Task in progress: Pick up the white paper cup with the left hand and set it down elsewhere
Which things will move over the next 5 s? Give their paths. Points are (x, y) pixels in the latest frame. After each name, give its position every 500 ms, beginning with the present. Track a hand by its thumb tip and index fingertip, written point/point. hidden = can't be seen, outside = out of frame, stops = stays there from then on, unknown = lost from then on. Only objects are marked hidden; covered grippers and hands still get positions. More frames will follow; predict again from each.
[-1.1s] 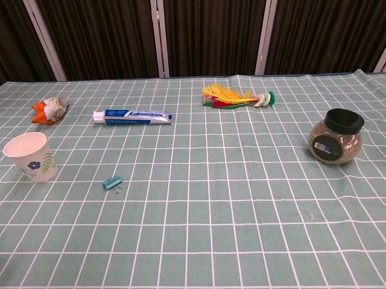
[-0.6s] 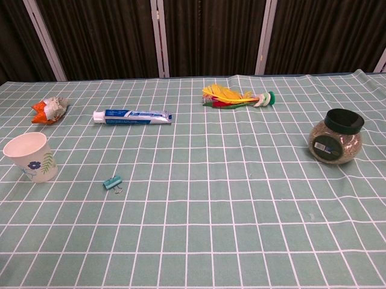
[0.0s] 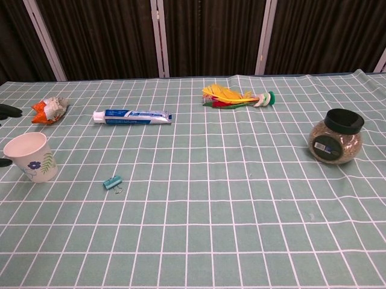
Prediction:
white floral paper cup: (31, 157) (31, 155) (26, 145) (28, 136) (58, 141) (71, 134) (73, 131) (74, 131) (73, 131) (70, 122) (83, 125)
left robot hand: (11, 162)/(22, 113) (44, 163)/(51, 134) (40, 155)/(44, 127) (32, 158)/(45, 128) (38, 167)/(63, 114) (40, 144)/(38, 105) (54, 135)/(43, 109) (70, 139)/(58, 121) (77, 141)/(67, 121) (74, 131)/(65, 111) (77, 135)/(83, 113)

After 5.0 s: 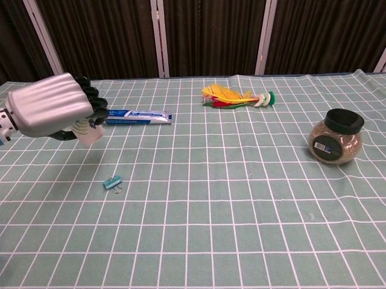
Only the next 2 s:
white floral paper cup: (83, 125) (100, 158) (104, 168) (110, 175) (110, 175)
left robot hand: (77, 135)/(83, 113) (90, 160)/(109, 137) (88, 171)/(118, 137) (76, 162)/(114, 104) (63, 141)/(86, 72)

